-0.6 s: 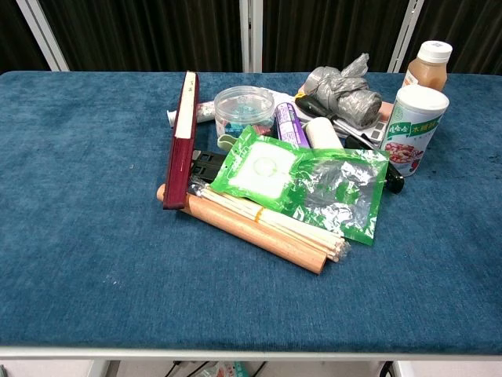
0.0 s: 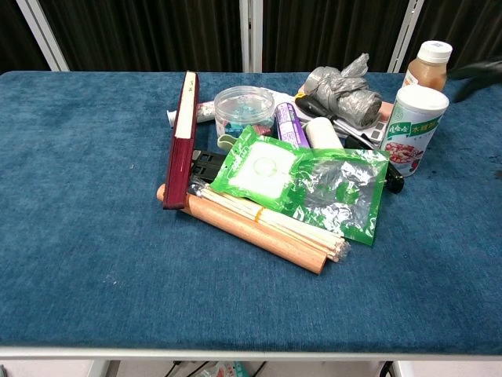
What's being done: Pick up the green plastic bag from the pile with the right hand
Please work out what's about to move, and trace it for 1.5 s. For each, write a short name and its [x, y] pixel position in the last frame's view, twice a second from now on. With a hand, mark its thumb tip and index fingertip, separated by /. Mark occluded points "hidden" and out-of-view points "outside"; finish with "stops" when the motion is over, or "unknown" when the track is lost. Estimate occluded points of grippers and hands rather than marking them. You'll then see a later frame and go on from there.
green plastic bag: [302, 183] [302, 183] [302, 181] [293, 164]
silver and black robot hand: [455, 101]/[449, 75] [316, 207]/[237, 144] [290, 205]/[222, 161] [268, 155]/[242, 119]

